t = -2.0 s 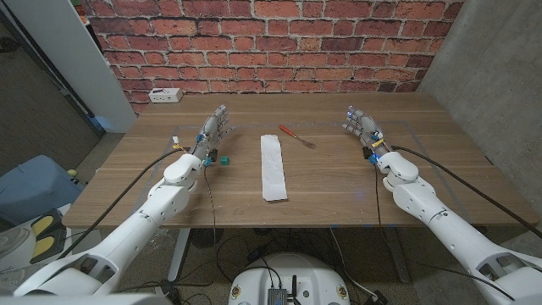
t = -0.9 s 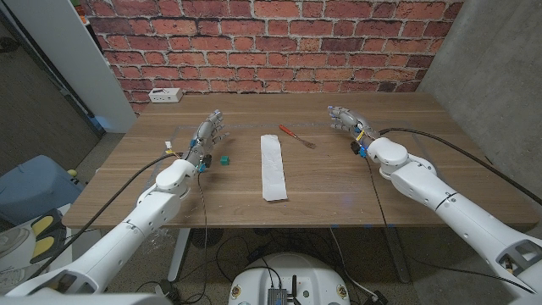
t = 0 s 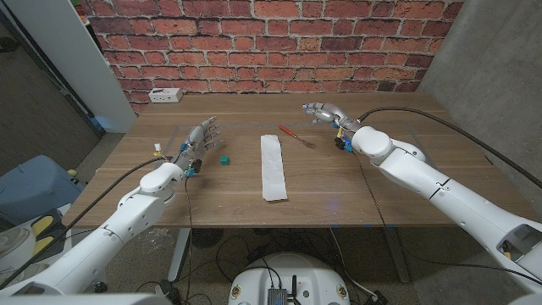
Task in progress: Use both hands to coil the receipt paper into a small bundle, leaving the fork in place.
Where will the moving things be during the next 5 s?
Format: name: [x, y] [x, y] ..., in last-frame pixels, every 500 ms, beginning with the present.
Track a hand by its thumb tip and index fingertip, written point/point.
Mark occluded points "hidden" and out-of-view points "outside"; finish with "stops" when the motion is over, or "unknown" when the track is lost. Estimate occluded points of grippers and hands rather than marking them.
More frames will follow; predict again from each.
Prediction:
left robot hand: [213, 118]/[217, 118] [211, 120]/[216, 122] [210, 122]/[216, 124] [209, 124]/[215, 127] [206, 127]/[212, 129] [199, 128]/[204, 130] [193, 131]/[198, 133] [191, 133]/[196, 135] stops
right robot hand: [307, 112]/[302, 106] [293, 114]/[289, 111] [281, 118]/[277, 115] [271, 124]/[266, 120] [261, 131]/[256, 125] [251, 138]/[246, 131] [243, 146]/[239, 138] [238, 152]/[233, 143] [234, 155]/[227, 147] [228, 159]/[220, 151] [224, 162]/[215, 154]

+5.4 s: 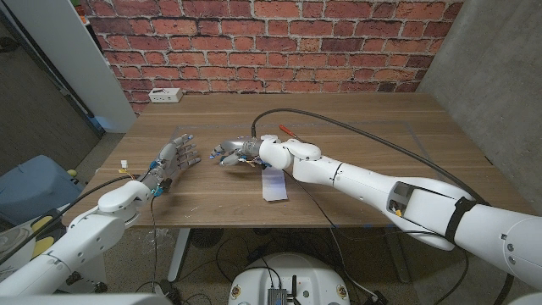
small green cube: [224, 160] [224, 160] [224, 159] [230, 156] [235, 153] [247, 146] [256, 147] [264, 150] [269, 155] [270, 163] [273, 165]
left robot hand: [186, 135]/[193, 136] [186, 134]/[193, 136] [187, 133]/[194, 135] [189, 131]/[196, 133] [191, 130]/[197, 132] [195, 127]/[202, 129] [202, 123]/[209, 126] [210, 119]/[216, 122] [216, 116]/[222, 119] stops
right robot hand: [220, 164]/[211, 157] [225, 165]/[214, 158] [227, 164]/[218, 159] [232, 161]/[224, 157] [238, 157]/[229, 155] [251, 149]/[241, 147] [259, 150]/[250, 149] [267, 154]/[258, 152] [272, 158]/[263, 158] [274, 167]/[264, 166] [275, 170]/[267, 168]

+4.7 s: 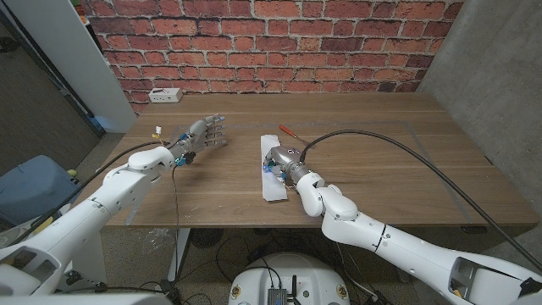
left robot hand: [218, 114]/[225, 118] [218, 115]/[224, 119] [218, 115]/[225, 118] [220, 114]/[227, 117] [226, 114]/[232, 115] [235, 111]/[241, 114] [245, 110]/[250, 115] [249, 112]/[256, 118] [250, 113]/[257, 121] [253, 113]/[257, 124] [257, 113]/[262, 125]
right robot hand: [274, 170]/[265, 169] [276, 170]/[268, 167] [277, 170]/[266, 157] [273, 171]/[268, 150] [270, 169]/[272, 146] [273, 167]/[276, 150] [276, 170]/[278, 156] [275, 176]/[280, 161] [273, 182]/[279, 167] [274, 187]/[275, 174] [275, 191]/[276, 178]

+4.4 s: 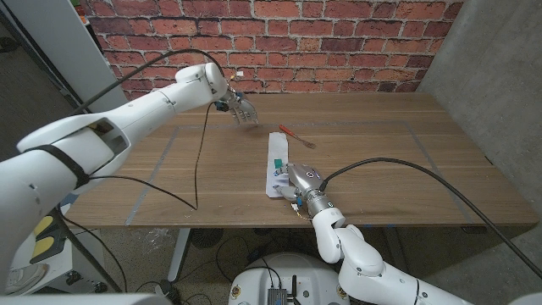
left robot hand: [252, 114]/[257, 124] [256, 113]/[261, 124] [261, 113]/[265, 125] [267, 113]/[270, 125] [274, 113]/[275, 125] [277, 116]/[277, 127] [279, 124]/[280, 133] [280, 129]/[280, 137] [278, 132]/[277, 141] [273, 131]/[272, 140] [273, 127]/[275, 135]
right robot hand: [274, 186]/[275, 174] [275, 190]/[276, 178] [276, 194]/[276, 181] [277, 195]/[277, 182] stops

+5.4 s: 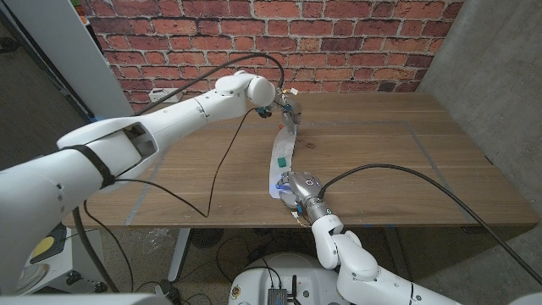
small green cube: [282, 162] [284, 164] [282, 164] [282, 164] [283, 166] [283, 171] [283, 174] [283, 174] [283, 174] hidden hidden
white receipt paper: [283, 162] [284, 160] [284, 163] [284, 167] [284, 170] [285, 176] [287, 179] [288, 179] stops
left robot hand: [289, 124]/[293, 131] [295, 121]/[299, 130] [298, 135]/[302, 137] [297, 145]/[302, 147] [293, 158]/[299, 159] [292, 169]/[301, 168] [289, 171]/[302, 167] [286, 176]/[307, 164] [290, 176]/[312, 164] [293, 171]/[311, 161] [291, 160]/[308, 149]
right robot hand: [280, 193]/[278, 185] [281, 191]/[280, 180] [285, 188]/[285, 178] [287, 186]/[286, 176] [288, 184]/[288, 174] [292, 181]/[291, 172] [296, 181]/[292, 171] [298, 183]/[295, 172] [304, 184]/[305, 169] [315, 194]/[318, 176] [323, 192]/[325, 177]

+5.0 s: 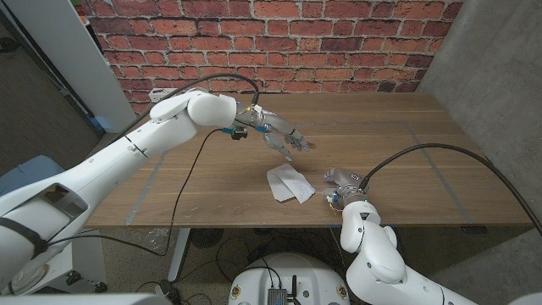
left robot hand: [291, 160]/[308, 149] [293, 152]/[306, 144] stops
right robot hand: [323, 192]/[325, 177] [306, 181]/[314, 175] [294, 176]/[305, 174] [286, 175]/[297, 174] [278, 181]/[288, 175] [276, 184]/[288, 177] [281, 179]/[293, 171] [288, 172]/[300, 163] [295, 168]/[309, 162] [303, 170]/[317, 168] [306, 174]/[320, 172]

